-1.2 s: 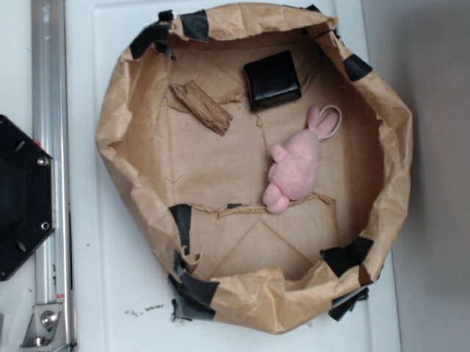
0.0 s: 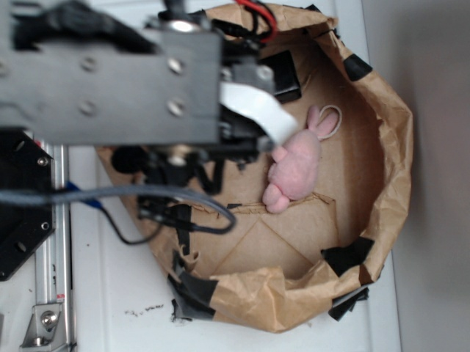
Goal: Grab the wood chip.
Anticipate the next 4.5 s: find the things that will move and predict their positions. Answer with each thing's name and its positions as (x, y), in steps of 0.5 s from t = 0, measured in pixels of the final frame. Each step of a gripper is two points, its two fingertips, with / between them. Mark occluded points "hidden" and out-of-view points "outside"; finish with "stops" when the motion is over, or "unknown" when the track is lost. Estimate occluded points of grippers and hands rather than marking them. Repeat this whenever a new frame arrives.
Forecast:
brown wood chip: hidden hidden (202, 108) hidden hidden hidden hidden hidden hidden (187, 111)
robot's right gripper: (220, 89)/(193, 164) (224, 68)/(188, 133) (242, 70)/(208, 131) (244, 75)/(213, 131) (229, 87)/(199, 140) (226, 90)/(197, 142) (232, 90)/(208, 135) (226, 97)/(211, 127) (223, 96)/(210, 130) (193, 99)/(194, 148)

